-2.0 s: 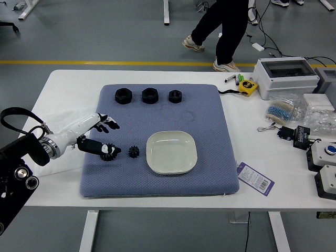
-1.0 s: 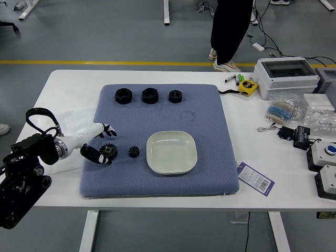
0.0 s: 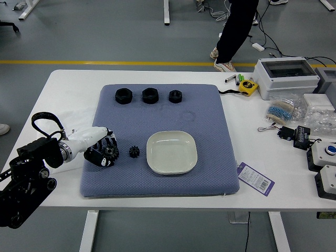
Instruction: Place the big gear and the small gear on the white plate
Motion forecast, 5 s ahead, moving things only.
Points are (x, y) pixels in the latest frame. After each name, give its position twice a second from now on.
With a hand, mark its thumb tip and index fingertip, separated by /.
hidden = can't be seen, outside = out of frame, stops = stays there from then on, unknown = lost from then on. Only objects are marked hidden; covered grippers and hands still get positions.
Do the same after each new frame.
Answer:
big black gear: (110, 152) (110, 152) (117, 142) (155, 141) (176, 146) (197, 163) (198, 163) (204, 165) (203, 165) stops
white plate: (172, 152) (172, 152) (172, 152) (172, 152) (172, 152) (179, 153) (183, 152) (197, 149) (194, 149) stops
white and black robot hand: (113, 164)/(116, 146) (113, 163)/(116, 145) (121, 153)/(123, 137) (161, 153)/(163, 135) (180, 158)/(184, 140) (191, 156)/(191, 131) (187, 146)/(187, 114) (173, 128)/(169, 96) (164, 129)/(160, 96) (138, 141)/(138, 111) (132, 152)/(134, 124)

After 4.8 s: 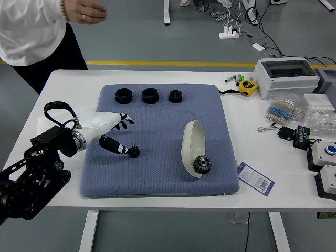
big black gear: (202, 165) (200, 163) (198, 161) (195, 159) (193, 157) (191, 155) (188, 153) (186, 151) (184, 149) (182, 147) (179, 145)
white plate: (193, 149) (191, 149) (190, 148) (188, 148) (186, 148) (184, 148) (182, 148) (180, 148) (179, 148) (177, 148) (175, 148)
white and black robot hand: (131, 152)/(133, 123) (132, 152)/(134, 125) (133, 152)/(135, 126) (133, 152)/(136, 128) (134, 152)/(137, 130) (135, 152)/(137, 131) (135, 152)/(138, 133) (136, 152)/(139, 134) (137, 153)/(140, 136) (137, 153)/(140, 137) (138, 153)/(141, 139)
human hand (bracelet) on the left: (97, 3)/(107, 10) (104, 15)/(113, 21) (111, 26)/(120, 32) (117, 38)/(126, 42) (124, 50)/(132, 53) (131, 62)/(139, 64) (138, 74)/(145, 75) (145, 86)/(151, 86) (151, 98)/(157, 96) (158, 110)/(164, 107) (165, 121)/(170, 118)

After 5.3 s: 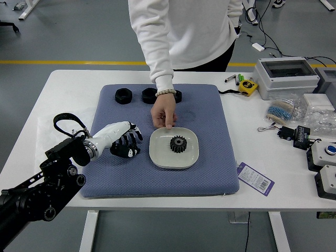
small black gear: (134, 151) (133, 151) (133, 151) (134, 149) (134, 149) (134, 149) (133, 150) (132, 151) (138, 141) (152, 137) (167, 143)
white and black robot hand: (139, 153)/(142, 140) (137, 153)/(140, 141) (136, 151)/(139, 139) (139, 154)/(141, 136) (141, 160)/(144, 138) (142, 161)/(144, 140) (139, 160)/(141, 144) (136, 157)/(139, 145) (144, 148)/(146, 135) (158, 144)/(160, 131) (172, 150)/(176, 135)
human hand (bracelet) on the left: (169, 129)/(174, 124) (164, 132)/(172, 126) (113, 77)/(129, 78) (113, 41)/(120, 40) (132, 25)/(138, 24) (128, 27)/(133, 26) (129, 31)/(132, 30) (125, 38)/(123, 39) (133, 43)/(130, 44) (135, 44)/(132, 46) (127, 41)/(126, 42)
human hand (watch) on the right: outside outside outside outside (226, 56)/(229, 61) (235, 71)/(239, 73) (234, 71)/(240, 73) (234, 71)/(240, 75) (234, 71)/(240, 75) (234, 71)/(240, 75) (227, 70)/(233, 73)

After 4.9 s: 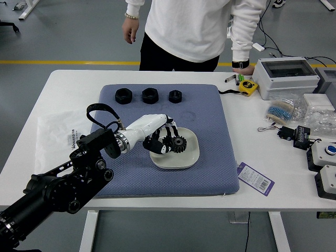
small black gear: (168, 141) (161, 151) stops
white and black robot hand: (172, 149)/(177, 135) (171, 156)/(173, 134) (166, 135)/(163, 113) (118, 125)/(110, 113) (77, 129)/(74, 119) (53, 136)/(57, 120) (60, 136)/(64, 120) (64, 137)/(70, 120) (58, 128)/(69, 114) (47, 110)/(70, 107) (41, 103)/(68, 102)
human hand (bracelet) on the left: (133, 41)/(131, 44) (103, 39)/(108, 37) (24, 27)/(29, 27) outside outside outside outside outside outside outside outside
human hand (watch) on the right: (234, 71)/(240, 75) (200, 64)/(202, 67) (97, 59)/(102, 57) outside outside outside outside outside outside outside outside

